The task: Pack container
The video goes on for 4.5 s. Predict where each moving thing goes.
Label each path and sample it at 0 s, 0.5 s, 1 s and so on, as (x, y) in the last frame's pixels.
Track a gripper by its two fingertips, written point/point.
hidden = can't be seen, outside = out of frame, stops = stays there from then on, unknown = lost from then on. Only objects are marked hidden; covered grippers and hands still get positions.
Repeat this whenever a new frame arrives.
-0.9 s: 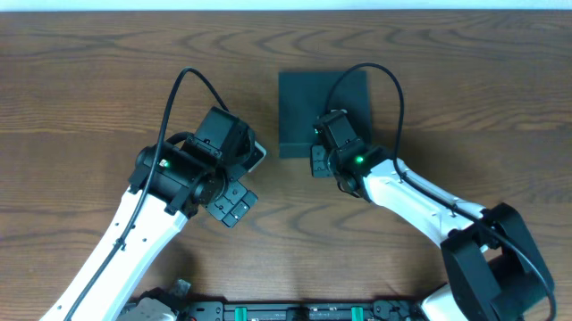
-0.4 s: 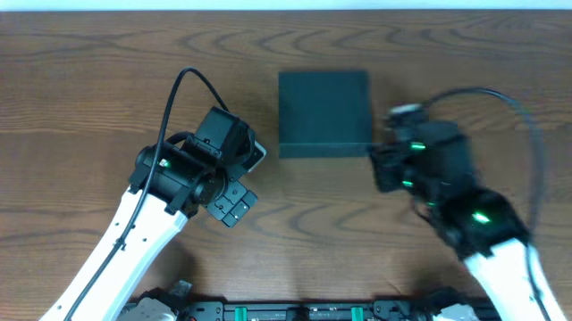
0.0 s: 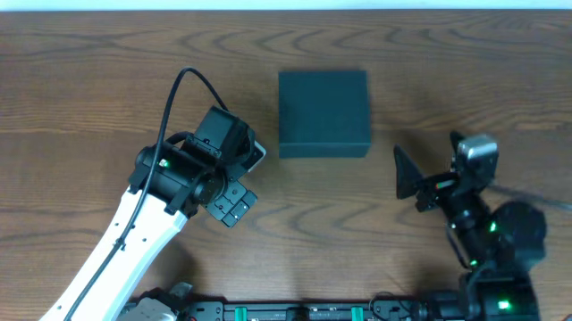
robot's left gripper: (206, 168)/(240, 203) (206, 168)/(240, 203) (206, 168)/(240, 203) (206, 168)/(240, 203) (206, 168)/(239, 202) (185, 166)/(222, 201) (133, 174)/(189, 204) (119, 156)/(182, 163) (125, 165)/(181, 166) (140, 177)/(188, 178)
robot's right gripper: (397, 148)/(449, 132) (397, 170)/(449, 156) (398, 178)/(446, 173) stops

